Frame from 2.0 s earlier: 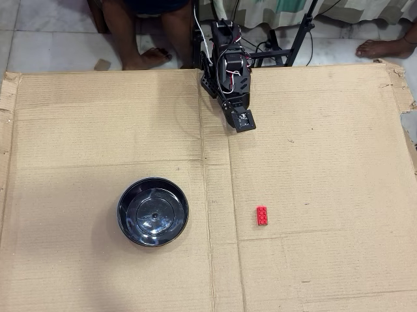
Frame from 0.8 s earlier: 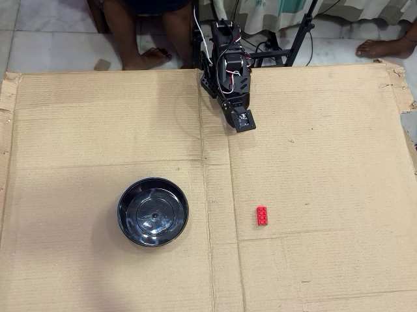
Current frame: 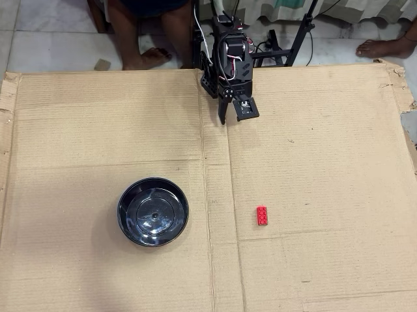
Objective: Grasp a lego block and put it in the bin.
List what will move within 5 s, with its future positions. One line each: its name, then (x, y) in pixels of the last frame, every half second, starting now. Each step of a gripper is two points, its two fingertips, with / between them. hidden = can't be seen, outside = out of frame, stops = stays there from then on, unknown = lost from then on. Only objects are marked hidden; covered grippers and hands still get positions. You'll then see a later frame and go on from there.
red lego block: (262, 216) (262, 216) (262, 216) hidden hidden (262, 216) (262, 216) (266, 215) hidden (212, 218) (166, 205)
gripper: (237, 123)/(225, 125) (243, 140)/(224, 143) (265, 165)/(244, 169) (271, 191)/(250, 194) (271, 213)/(251, 214) (273, 213)/(253, 214) (273, 219)/(254, 220) (274, 220)/(267, 220) (267, 224)/(259, 224) (229, 226)/(222, 225) (167, 212)/(160, 208)

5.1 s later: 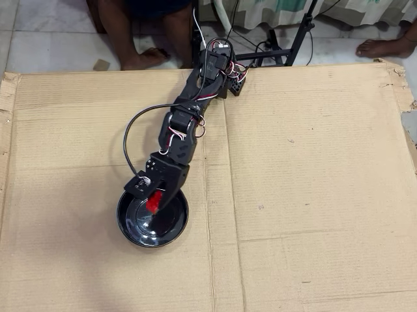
red lego block: (154, 201) (150, 210) (148, 221) stops
gripper: (160, 210)/(154, 206) (155, 208)/(137, 197) (180, 197)/(160, 188) (224, 159)/(202, 156) (255, 141)/(234, 144) (254, 135)/(254, 135) (246, 136)/(246, 136) (243, 142)/(243, 142) (241, 145)/(241, 145) (238, 142)/(238, 142) (238, 142)/(238, 142)

